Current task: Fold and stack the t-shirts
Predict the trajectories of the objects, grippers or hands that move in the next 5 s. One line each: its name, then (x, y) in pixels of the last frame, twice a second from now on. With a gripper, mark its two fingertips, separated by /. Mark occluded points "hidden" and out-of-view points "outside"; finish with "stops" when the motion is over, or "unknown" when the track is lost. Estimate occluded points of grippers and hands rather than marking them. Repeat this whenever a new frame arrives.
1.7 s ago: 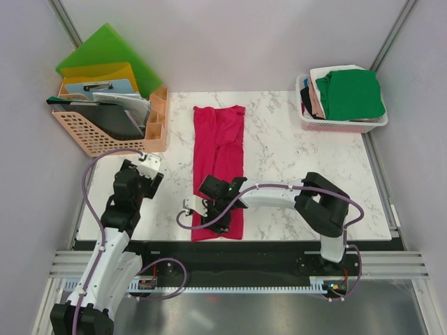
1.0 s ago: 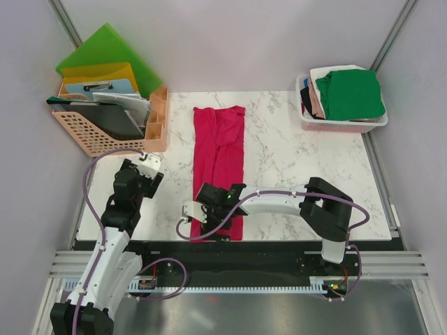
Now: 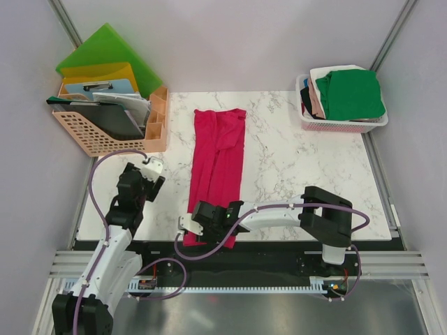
red t-shirt: (216, 177) (216, 178) (217, 174) (217, 166) (218, 161) stops
robot's left gripper: (130, 175)/(150, 183) (130, 174)/(150, 183) (131, 176)/(151, 185) (131, 178)/(151, 187) (132, 181)/(151, 190) (133, 182)/(153, 191) (135, 183)/(155, 193) stops
robot's right gripper: (214, 241)/(214, 232) (215, 239)/(215, 239) (209, 218)/(209, 218) (210, 189)/(210, 189) (215, 177)/(215, 177) (220, 166)/(220, 166) (219, 176)/(225, 159) (220, 157)/(220, 157) (220, 174)/(220, 174) (221, 166)/(221, 166) (245, 136)/(245, 136)

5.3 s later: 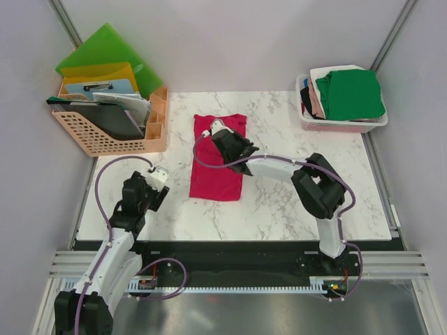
robot's left gripper: (137, 184)/(156, 194) (175, 162)/(188, 177) (187, 159)/(198, 169) (186, 168)/(197, 178) (189, 153)/(202, 161) (199, 154)/(199, 154) (196, 145)/(196, 145) (186, 135)/(196, 141) (145, 118)/(169, 131) (110, 142)/(138, 149) (112, 153)/(138, 160)
robot's right gripper: (248, 139)/(248, 139) (262, 168)/(263, 166) (261, 178)/(270, 162) (254, 181)/(262, 166) (250, 185)/(257, 172) (253, 185)/(260, 172) (256, 187)/(262, 175) (259, 195)/(266, 181) (246, 191)/(253, 170) (204, 162)/(213, 146) (199, 183)/(207, 166)

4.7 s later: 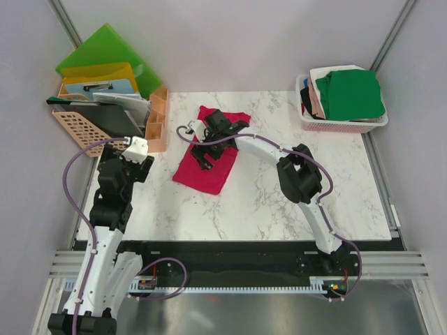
red t-shirt: (212, 151) (214, 156) (221, 168) (225, 171) (228, 173) stops
robot's left gripper: (111, 152)/(138, 160) (112, 153)/(138, 160) (122, 153)/(147, 163) (136, 166)/(159, 177) (124, 169)/(148, 176) (154, 164)/(172, 182) (170, 174)/(184, 187) (138, 152)/(161, 161) (129, 153)/(154, 160) stops
robot's right gripper: (202, 169)/(211, 153) (198, 185)/(206, 169) (219, 205)/(225, 187) (230, 175)/(237, 149) (312, 150)/(338, 139) (288, 166)/(303, 148) (269, 208)/(274, 184) (235, 214)/(237, 189) (227, 232)/(225, 208) (226, 230)/(226, 207) (226, 219)/(228, 199)

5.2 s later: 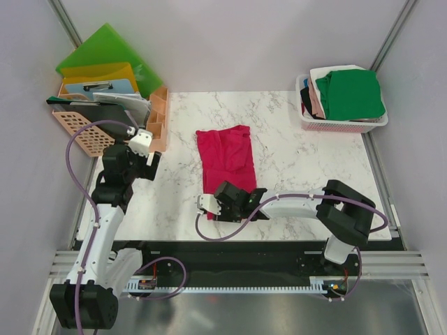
red t-shirt: (228, 173) (228, 171) (226, 163) (225, 155) (225, 147) stops
robot's left gripper: (129, 154)/(153, 162) (128, 157)/(152, 165) (127, 164)/(151, 173) (128, 168)/(151, 178) (132, 170)/(155, 180) (134, 170)/(156, 180) (137, 171)/(159, 182) (151, 169)/(170, 182) (185, 156)/(198, 169) (187, 161)/(200, 173) (185, 164)/(198, 177)
robot's right gripper: (229, 215)/(230, 206) (235, 212)/(235, 212) (224, 176)/(224, 176) (224, 150)/(224, 150) (227, 129)/(227, 129) (228, 138)/(228, 117) (234, 131)/(238, 109) (246, 162)/(257, 145) (240, 169)/(249, 154) (239, 143)/(246, 133) (235, 134)/(242, 126)

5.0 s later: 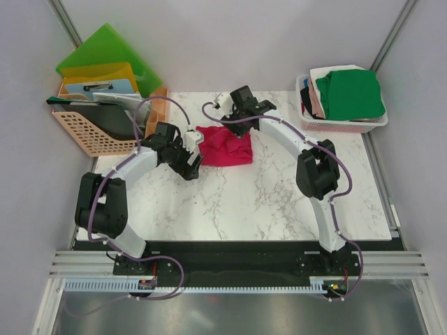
robot's left gripper: (184, 164)/(198, 176) (184, 163)/(198, 176) (182, 168)/(196, 181) (181, 173)/(195, 186) (182, 159)/(196, 173) (200, 135)/(214, 145) (203, 130)/(216, 140) (205, 126)/(218, 135) (209, 124)/(221, 132) (209, 131)/(217, 135) (210, 131)/(217, 136)
robot's right gripper: (236, 135)/(242, 126) (243, 140)/(243, 140) (243, 123)/(245, 120) (247, 145)/(258, 129) (239, 146)/(251, 127) (280, 151)/(296, 133) (286, 158)/(302, 140) (287, 158)/(302, 140) (289, 158)/(303, 141) stops

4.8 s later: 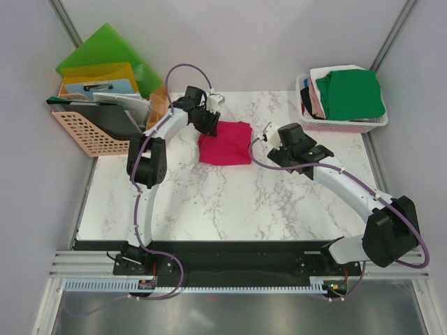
red t-shirt: (225, 143) (225, 143) (225, 143) (225, 143) (224, 144) (223, 144) (223, 144) (222, 146) (219, 147) (217, 147) (215, 147)
robot's left gripper: (212, 132)/(217, 135) (209, 126)/(218, 132) (209, 123)/(217, 129) (210, 126)/(214, 129) (212, 129)/(212, 129) (209, 126)/(209, 126) (205, 133)/(205, 133) (200, 138)/(200, 138) (195, 136)/(195, 136) (190, 140)/(190, 140) (172, 140)/(190, 148)
robot's right gripper: (290, 160)/(304, 143) (291, 163)/(304, 146) (291, 164)/(304, 146) (292, 166)/(305, 148) (292, 166)/(305, 149) (292, 167)/(304, 150) (292, 167)/(305, 149) (292, 166)/(305, 149) (292, 167)/(304, 150) (292, 168)/(304, 150) (292, 172)/(305, 154)

